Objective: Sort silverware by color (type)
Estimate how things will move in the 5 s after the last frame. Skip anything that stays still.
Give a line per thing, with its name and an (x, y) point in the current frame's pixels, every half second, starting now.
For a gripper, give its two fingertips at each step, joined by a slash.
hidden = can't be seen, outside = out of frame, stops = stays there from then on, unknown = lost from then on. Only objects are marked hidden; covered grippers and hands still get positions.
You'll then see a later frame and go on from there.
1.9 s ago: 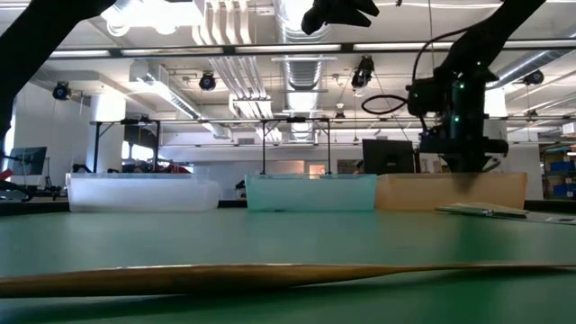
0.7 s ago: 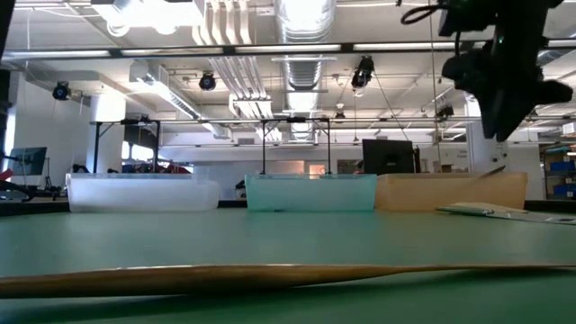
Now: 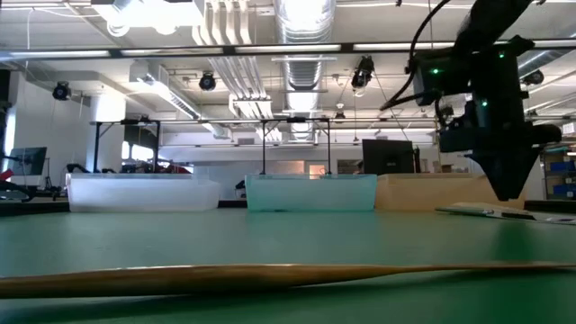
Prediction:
white plastic knife: (491, 208) (494, 209) (496, 191) (448, 132) (359, 82) (325, 137) hidden hidden hidden hidden hidden
white plastic knife: (481, 208) (481, 208) (471, 208) (465, 208) stops
silver metal knife: (511, 215) (511, 215) (499, 215) (491, 215) stops
robot's right gripper: (502, 194)/(510, 193) (500, 213)/(509, 211) (514, 223)/(517, 221) (438, 113)/(441, 115) (329, 52)/(331, 52) (305, 129)/(307, 128) (310, 124)/(316, 122) (388, 110)/(395, 111) (450, 165)/(455, 164) (448, 175)/(455, 175) (442, 197)/(450, 196)

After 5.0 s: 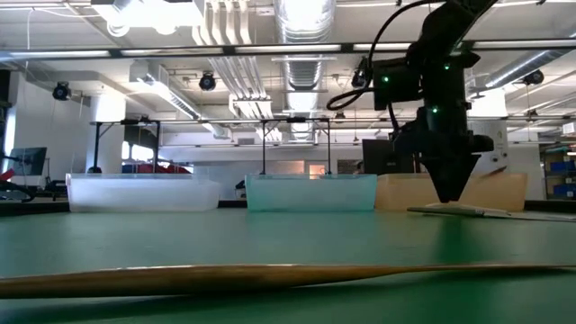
white plastic knife: (465, 208) (470, 208) (456, 197) (386, 144) (328, 111) (314, 162) (301, 205) stops
robot's right gripper: (442, 197)/(450, 196) (447, 212)/(456, 211) (445, 208)/(450, 207) (380, 129)/(384, 131) (307, 88)/(309, 86) (297, 138)/(299, 136) (300, 105)/(308, 104) (378, 113)/(385, 116) (412, 179)/(421, 179) (407, 198)/(417, 198) (413, 206)/(422, 206)

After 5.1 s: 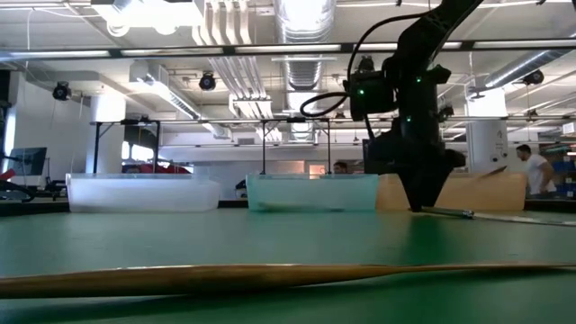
silver metal knife: (490, 216) (490, 216) (489, 217) (461, 215) (439, 214) (426, 214) (416, 214) (415, 214) (411, 214) (373, 214) (314, 215)
robot's left gripper: outside outside outside outside outside outside (172, 5)/outside outside outside outside outside
robot's right gripper: (415, 206)/(424, 206) (441, 207)/(449, 207) (463, 217)/(471, 216) (453, 224)/(455, 223) (381, 181)/(381, 181) (383, 182)/(383, 182) (388, 187)/(393, 190) (385, 193)/(391, 194) (394, 232)/(401, 233) (333, 216)/(336, 217) (292, 232)/(294, 232)

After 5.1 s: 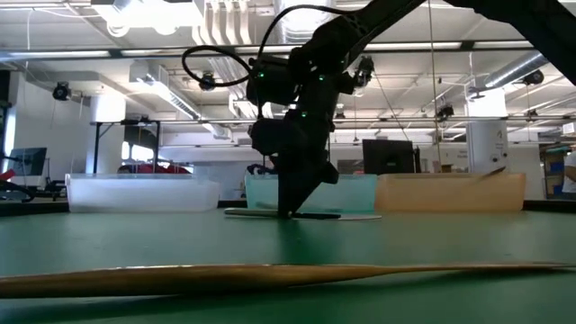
silver metal knife: (302, 215) (308, 214) (329, 211) (325, 211) (322, 211) (320, 214) (323, 215) (326, 215) stops
robot's left gripper: outside (164, 29)/(162, 19) (179, 95)/(178, 89) (201, 120)/(200, 111) (180, 90)/(179, 81) (170, 96)/(168, 88) (167, 98)/(165, 89) (166, 102)/(164, 94) (167, 103)/(166, 96) (170, 101)/(169, 93) (169, 101)/(169, 92)
robot's right gripper: (288, 229)/(291, 229) (298, 204)/(300, 205) (315, 203)/(316, 204) (312, 202)/(313, 203) (307, 201)/(308, 202) (308, 201)/(308, 201) (308, 201)/(310, 203) (314, 227)/(316, 227) (325, 242)/(325, 242) (310, 226)/(312, 227) (299, 213)/(305, 214)

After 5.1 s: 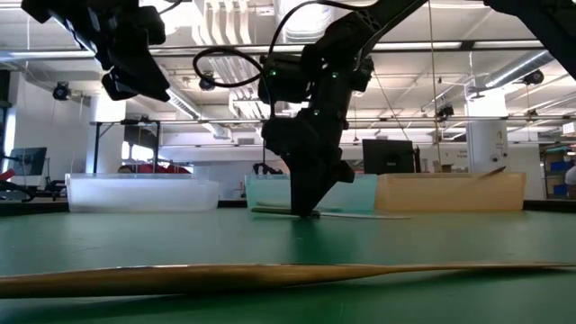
silver metal knife: (328, 214) (329, 214) (330, 214) (329, 214) (326, 214) (320, 215) (321, 215) (322, 215) (320, 215) stops
robot's left gripper: (169, 100)/(169, 91) (172, 94)/(173, 84) (175, 92)/(175, 82) (171, 109)/(171, 101) (198, 147)/(199, 141) (215, 192)/(216, 189) (247, 214)/(247, 215) (267, 190)/(267, 192) (252, 203)/(250, 205) (250, 226)/(248, 229) (244, 238)/(242, 241)
robot's right gripper: (299, 211)/(304, 213) (300, 180)/(305, 182) (315, 220)/(320, 221) (321, 232)/(322, 232) (314, 222)/(314, 222) (307, 217)/(308, 217) (308, 217)/(308, 217) (309, 217)/(309, 218) (308, 217)/(308, 217) (303, 217)/(304, 217) (303, 217)/(303, 217)

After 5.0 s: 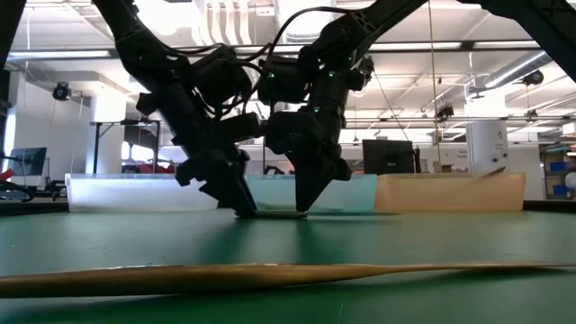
silver metal knife: (317, 214) (313, 212) (284, 211) (261, 205) (231, 179) (202, 155) hidden hidden hidden hidden hidden
robot's left gripper: (244, 238)/(242, 241) (239, 238)/(239, 238) (214, 230)/(213, 231) (196, 220)/(195, 220) (179, 179)/(179, 179) (159, 156)/(159, 156) (124, 162)/(124, 163) (130, 151)/(131, 152) (168, 51)/(168, 46) outside outside
robot's right gripper: (303, 217)/(303, 217) (301, 215)/(301, 215) (293, 196)/(295, 197) (296, 180)/(303, 185) (308, 140)/(314, 145) (311, 121)/(317, 126) (314, 123)/(320, 128) (327, 130)/(333, 135) (448, 127)/(442, 131) (533, 115)/(521, 122) outside

